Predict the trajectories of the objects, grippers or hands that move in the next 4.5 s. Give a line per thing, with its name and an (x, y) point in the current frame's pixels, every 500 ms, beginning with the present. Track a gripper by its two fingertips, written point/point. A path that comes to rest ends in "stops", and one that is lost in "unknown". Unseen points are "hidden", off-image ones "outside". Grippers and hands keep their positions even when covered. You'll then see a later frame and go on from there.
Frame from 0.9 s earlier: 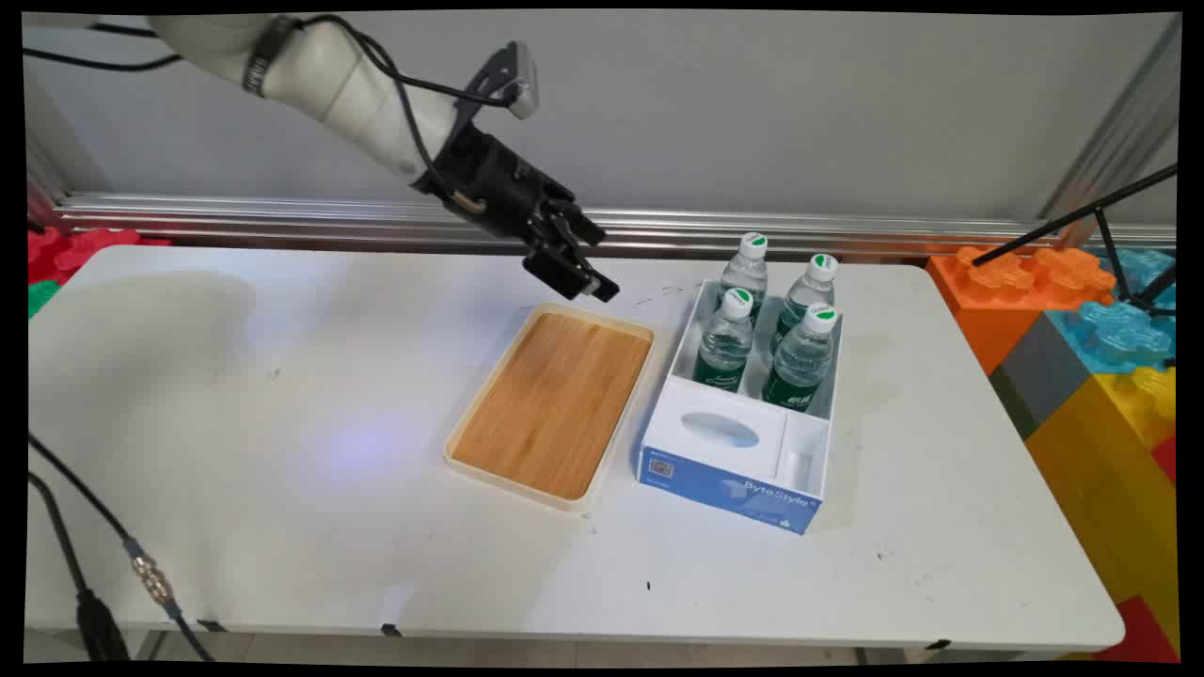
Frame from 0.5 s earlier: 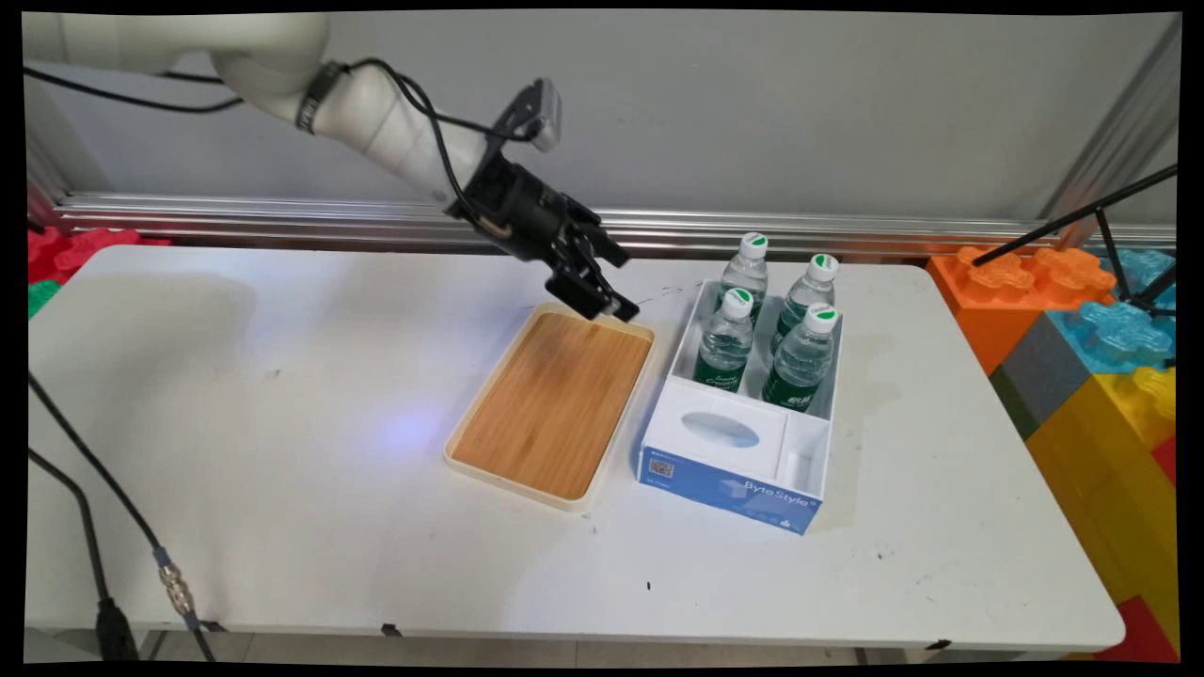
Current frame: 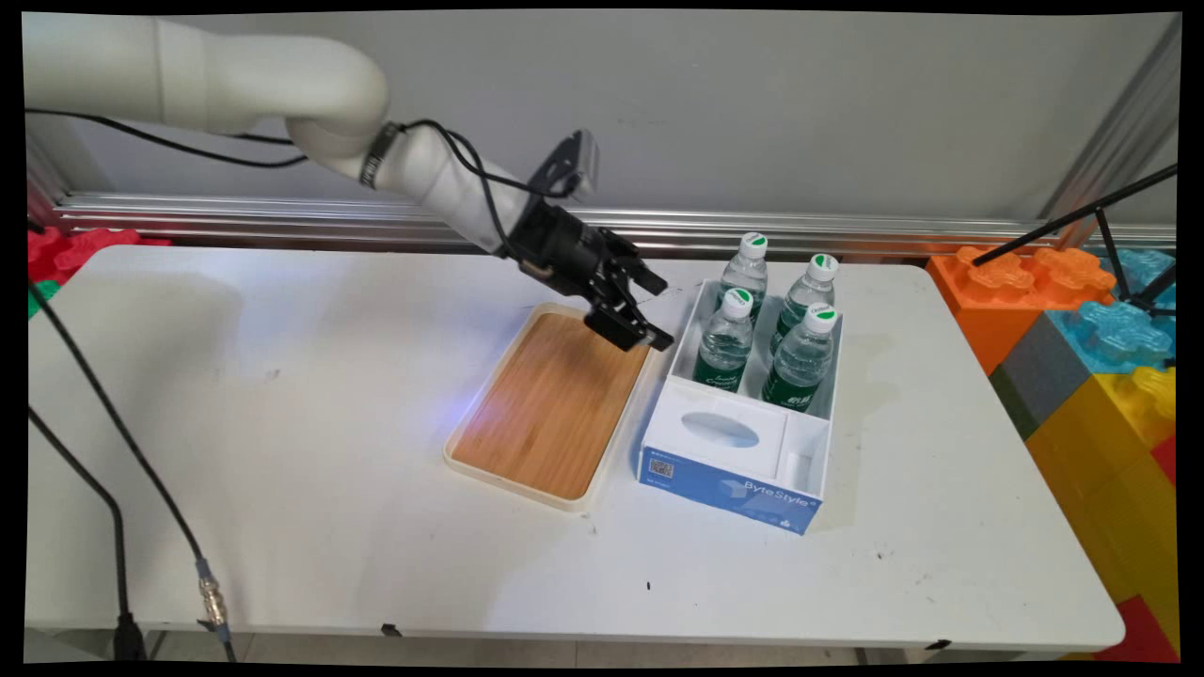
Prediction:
water bottle with green label: (724, 350) (724, 350) (725, 350) (727, 348) (736, 335) (733, 295) (661, 253) (566, 253) (513, 283) (510, 337)
black robot gripper: (668, 342)/(662, 286) (701, 354)/(696, 298) (725, 364)/(719, 309) (740, 368)/(734, 315) (746, 351)/(744, 310) (746, 308)/(742, 268) (674, 269)/(673, 228) (576, 271)/(579, 227) (523, 300)/(527, 254) (520, 354)/(524, 308)

